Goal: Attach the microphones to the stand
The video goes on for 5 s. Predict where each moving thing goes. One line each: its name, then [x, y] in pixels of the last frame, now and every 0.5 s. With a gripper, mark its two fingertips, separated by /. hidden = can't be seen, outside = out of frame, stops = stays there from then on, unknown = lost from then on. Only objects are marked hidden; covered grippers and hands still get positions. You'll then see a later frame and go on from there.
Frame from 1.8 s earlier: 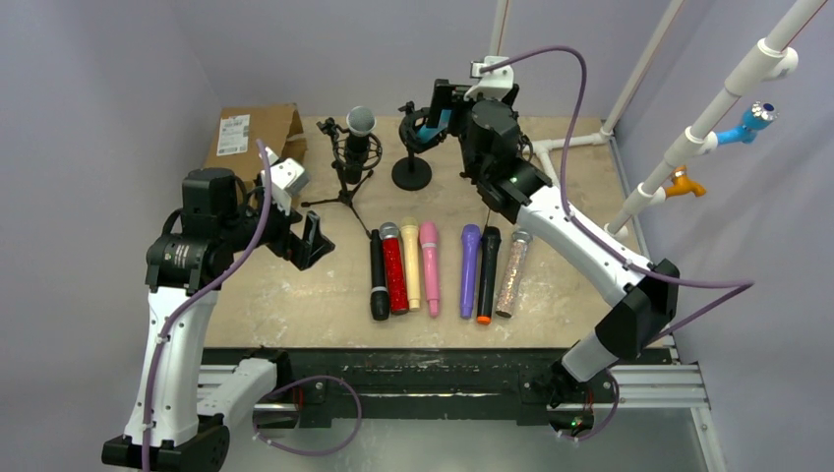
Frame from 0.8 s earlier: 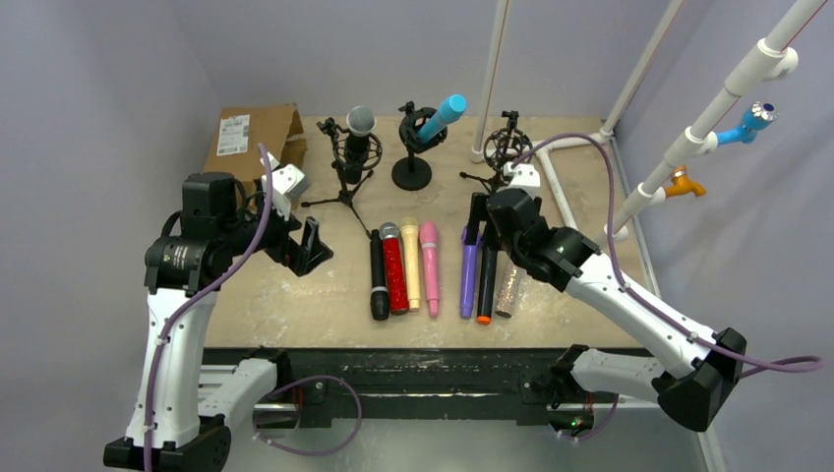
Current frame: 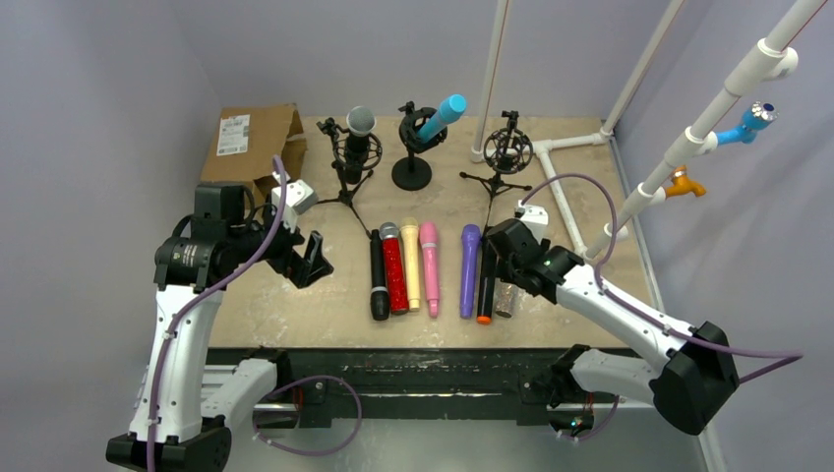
glittery silver microphone: [513, 272] [513, 272] [514, 271] [515, 260] [464, 257] [381, 192] [338, 173] [326, 177] [327, 183] [330, 185] [360, 162]
robot's left gripper: [305, 239]/[333, 267] [305, 241]/[332, 270] [303, 243]/[331, 273] [309, 246]/[334, 276] [318, 245]/[340, 275] [325, 237]/[344, 269] [335, 229]/[349, 260] [341, 241]/[347, 252] [336, 245]/[342, 258] [334, 246]/[341, 259] [321, 229]/[344, 259]
robot's right gripper: [491, 265]/[521, 271] [503, 262]/[532, 270] [499, 274]/[522, 281] [508, 267]/[520, 273] [456, 272]/[468, 271] [371, 201]/[383, 196] [309, 207]/[322, 201] [307, 202]/[321, 196] [291, 161]/[312, 151] [300, 202]/[317, 191] [326, 180]/[340, 172]

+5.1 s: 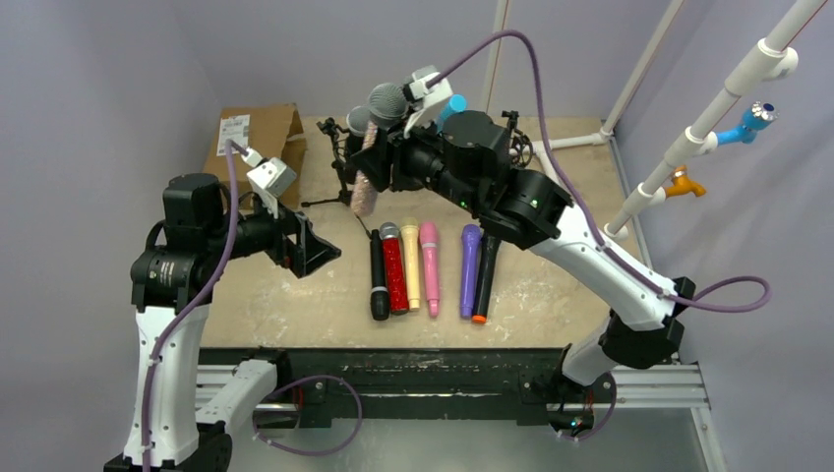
glittery silver microphone: [375, 149] [494, 119] [522, 112] [521, 113] [520, 117] [520, 120] [518, 128] [517, 134] stops
robot's left gripper: [313, 223]/[340, 248] [301, 224]/[333, 246] [299, 228]/[332, 251] [297, 227]/[331, 249] [297, 228]/[331, 250] [297, 228]/[331, 250] [297, 228]/[331, 250] [296, 229]/[330, 250] [296, 230]/[330, 251] [293, 230]/[328, 250] [301, 249]/[335, 265]
robot's right gripper: [357, 153]/[374, 145] [499, 116]/[520, 115] [513, 101]/[534, 101] [508, 104]/[528, 103] [509, 108]/[529, 108] [509, 109]/[529, 110] [507, 125]/[526, 125] [499, 138]/[516, 137] [484, 144]/[528, 141] [490, 152]/[536, 150] [500, 233]/[539, 236]

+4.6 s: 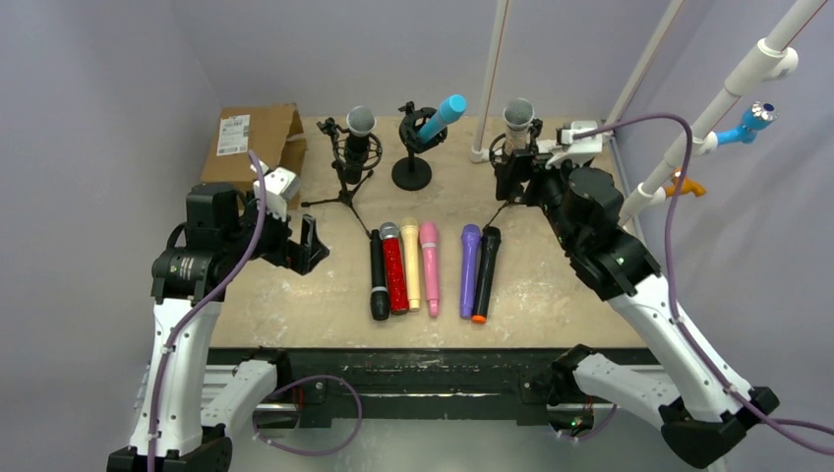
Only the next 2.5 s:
robot's left gripper: [292, 231]/[328, 250] [304, 250]/[337, 267] [295, 231]/[329, 244] [275, 223]/[313, 229] [275, 219]/[313, 223] [278, 214]/[315, 217]
robot's right gripper: [498, 164]/[543, 162] [507, 244]/[546, 250] [543, 214]/[580, 229] [554, 206]/[587, 223] [541, 206]/[577, 217] [545, 200]/[580, 211]

